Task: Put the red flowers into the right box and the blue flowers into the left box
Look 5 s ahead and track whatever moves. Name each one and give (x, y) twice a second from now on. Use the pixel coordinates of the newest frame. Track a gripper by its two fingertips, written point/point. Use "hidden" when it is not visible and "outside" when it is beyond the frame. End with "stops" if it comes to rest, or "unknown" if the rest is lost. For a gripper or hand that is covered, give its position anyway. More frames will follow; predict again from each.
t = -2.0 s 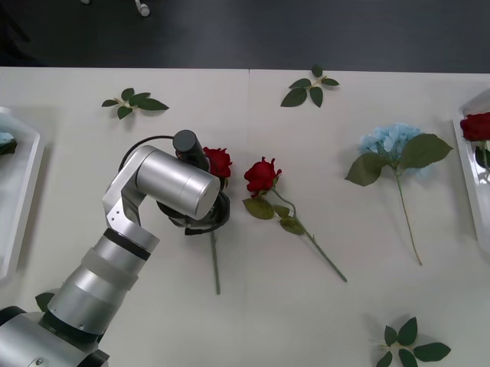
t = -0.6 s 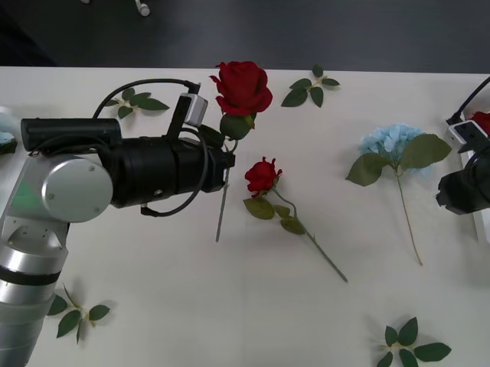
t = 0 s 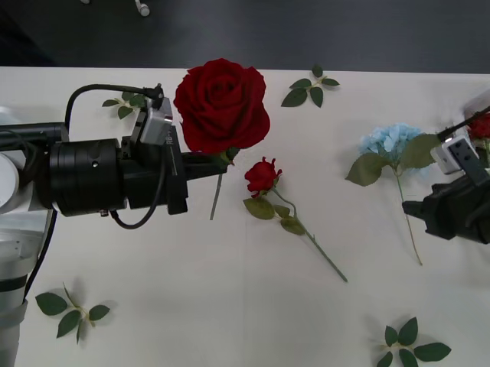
large red rose: (222, 125) (178, 107) (174, 106) (173, 106) (173, 106) (173, 106) (173, 106) (183, 99) (198, 93) (230, 92) (307, 72)
robot's left gripper: (226, 162)/(226, 162) (212, 158)/(212, 157) (212, 157)/(212, 156) (212, 157)/(212, 156) (212, 157)/(212, 156) (212, 157)/(212, 156) (212, 157)/(212, 156) (212, 157)/(212, 156) (215, 179)/(210, 137) (213, 192)/(206, 138) (144, 196)/(140, 143)
robot's right gripper: (408, 203)/(433, 189) (341, 236)/(362, 220) (282, 220)/(301, 201) (254, 199)/(273, 176) (225, 194)/(243, 170) (203, 198)/(222, 174) (183, 198)/(203, 175) (195, 186)/(196, 185) (195, 185)/(196, 184) (222, 185)/(223, 185) (291, 160)/(292, 160)

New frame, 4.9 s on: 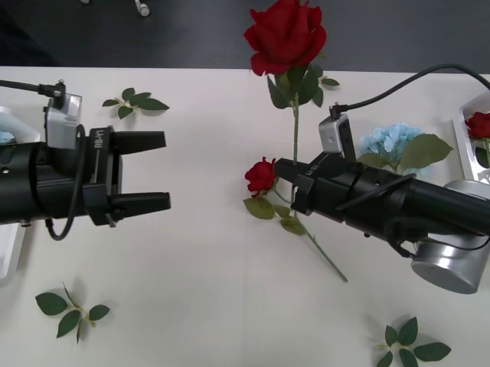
large red rose: (291, 76) (369, 54) (441, 34) (484, 23) hidden hidden hidden hidden hidden hidden hidden
robot's left gripper: (165, 196)/(161, 142) (74, 207)/(68, 155) (24, 208)/(23, 157) (8, 204)/(8, 154) stops
robot's right gripper: (277, 164)/(278, 164) (359, 138)/(360, 137) (468, 137)/(469, 137) outside outside outside outside outside outside (423, 204)/(450, 201) (405, 208)/(431, 210)

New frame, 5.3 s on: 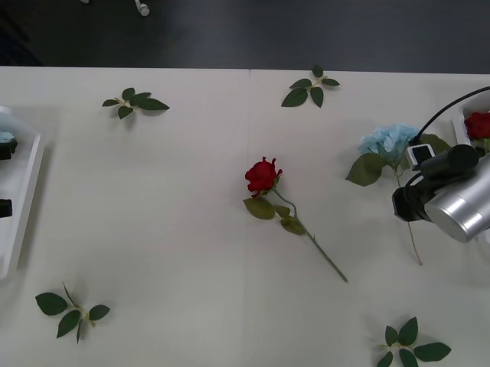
blue hydrangea: (398, 167) (398, 167) (398, 167) (398, 167) (398, 167) (393, 133) (398, 84) (376, 42) (287, 48) (192, 57) (126, 78)
robot's left gripper: (8, 204)/(8, 154) (8, 204)/(8, 154) (8, 204)/(8, 154) (8, 204)/(8, 154) (8, 204)/(8, 154) (8, 204)/(8, 154) (8, 204)/(8, 154) (13, 212)/(14, 164) (35, 221)/(40, 174) (92, 213)/(93, 170) (116, 203)/(119, 169)
robot's right gripper: (402, 205)/(426, 201) (372, 201)/(414, 195) (374, 196)/(416, 191) (380, 202)/(422, 199) (384, 205)/(409, 204) (385, 192)/(385, 192) (400, 123)/(401, 123) (402, 82)/(402, 82) (272, 132)/(272, 132) (204, 115)/(204, 115) (153, 143)/(153, 143)

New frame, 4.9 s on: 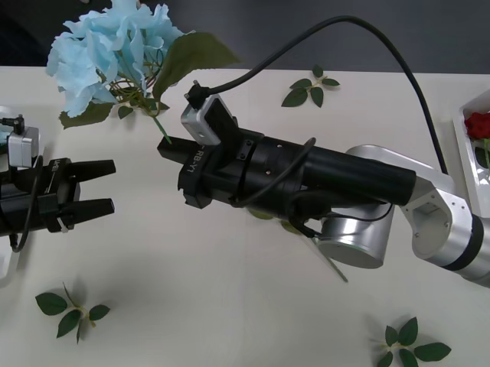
blue hydrangea: (132, 78) (99, 80) (79, 81) (78, 77) (78, 73) hidden hidden hidden hidden (2, 154) (39, 184)
robot's left gripper: (111, 203)/(113, 168) (147, 200)/(147, 168) (164, 187)/(163, 169) (163, 178)/(163, 177) (153, 171)/(153, 170) (83, 175)/(83, 174) outside outside outside outside outside
robot's right gripper: (161, 142)/(161, 142) (115, 144)/(115, 144) (111, 143)/(111, 143) (107, 142)/(110, 138) (87, 160)/(123, 113) (115, 135)/(153, 93) (211, 103)/(254, 89) (273, 160)/(319, 147) (290, 210)/(334, 191) (302, 227)/(336, 199) (290, 238)/(323, 214)

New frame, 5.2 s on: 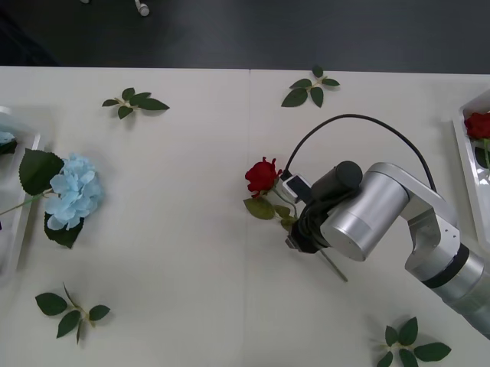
small red rose: (283, 208) (283, 208) (284, 207) (321, 182) (412, 125) (485, 80) hidden hidden hidden hidden hidden
robot's left gripper: outside outside (2, 214)/outside (11, 223)/(5, 178) (44, 214)/(46, 165) (77, 202)/(78, 155) stops
robot's right gripper: (290, 241)/(322, 217) (289, 239)/(321, 216) (301, 230)/(306, 227) (332, 205)/(332, 205) (456, 140)/(457, 139) outside outside outside outside outside (421, 140)/(456, 125)

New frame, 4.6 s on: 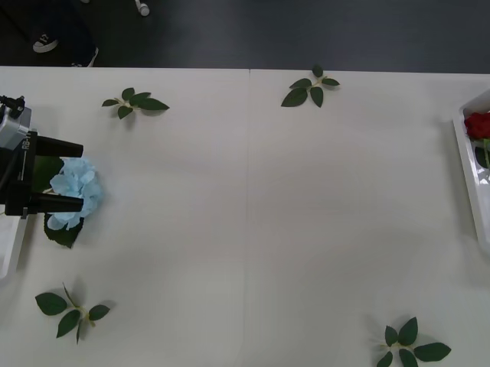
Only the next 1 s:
robot's right gripper: outside (395, 149)/(424, 131) (375, 185)/(380, 146)

